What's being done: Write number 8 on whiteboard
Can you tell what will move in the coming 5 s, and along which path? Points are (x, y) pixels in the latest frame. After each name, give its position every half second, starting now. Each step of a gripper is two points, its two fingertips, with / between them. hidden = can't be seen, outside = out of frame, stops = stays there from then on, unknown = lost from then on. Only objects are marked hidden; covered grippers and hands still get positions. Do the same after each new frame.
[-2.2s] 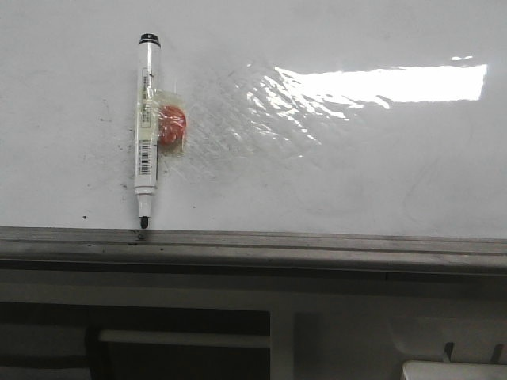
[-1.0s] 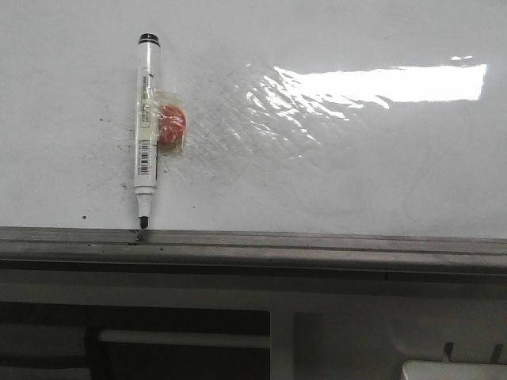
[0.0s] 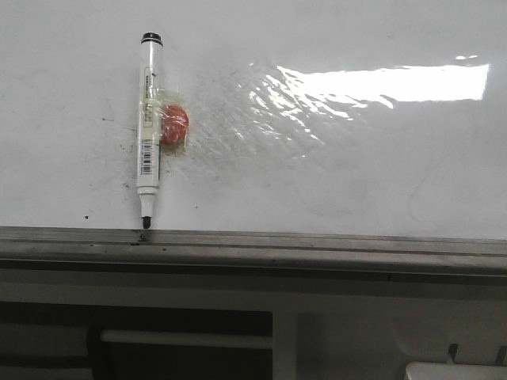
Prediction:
white marker with taped red magnet: (149, 128) (204, 131) (259, 133) (304, 133) (311, 126) (310, 122) (307, 109) (360, 41) (362, 15) hidden hidden
left gripper: outside outside outside (263, 258)/(244, 190) (274, 246)/(255, 171) (274, 243)/(255, 167) (278, 226)/(255, 151) (250, 17)/(226, 2) outside outside outside
right gripper: outside outside outside outside (431, 45)/(446, 32) (278, 158)/(284, 131) (283, 125)/(290, 104) (344, 41)/(349, 20) outside outside outside

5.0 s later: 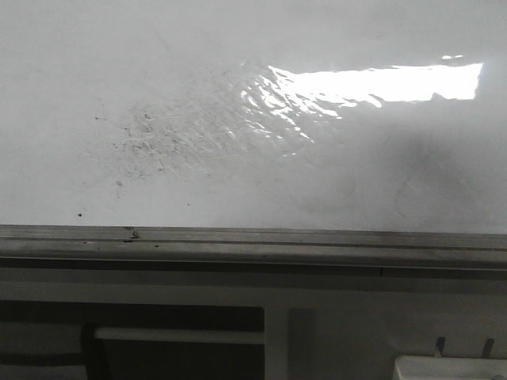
white marker with taped red magnet: hidden (432, 12) (428, 21) (433, 13) (457, 63) (455, 99) (430, 61) (422, 11) hidden (367, 52) (218, 91)
left gripper: outside outside outside outside outside outside outside outside outside (146, 187)/(164, 102) (240, 247)/(190, 135)
right gripper: outside outside (418, 22)/(420, 8) (428, 11)/(432, 2) (446, 60)/(449, 43) (445, 97)/(447, 80) (427, 56)/(432, 46) (428, 2)/(434, 0) outside outside (178, 95)/(198, 59)

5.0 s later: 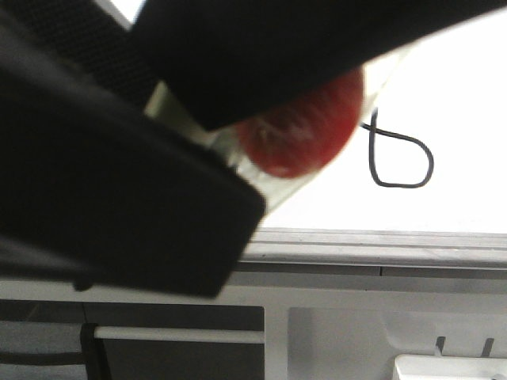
white marker with taped red magnet: (218, 91) (206, 101) (210, 64) (206, 66) (199, 82) (205, 99) (219, 116) stops
left gripper: (240, 247)/(190, 135) (260, 236)/(193, 137) (269, 172)/(207, 92) (250, 144)/(215, 79) (224, 132)/(221, 79) (228, 127)/(236, 80) (251, 128)/(258, 81) outside outside outside outside
right gripper: (178, 95)/(198, 59) (162, 105)/(185, 66) outside outside outside outside outside outside outside outside outside

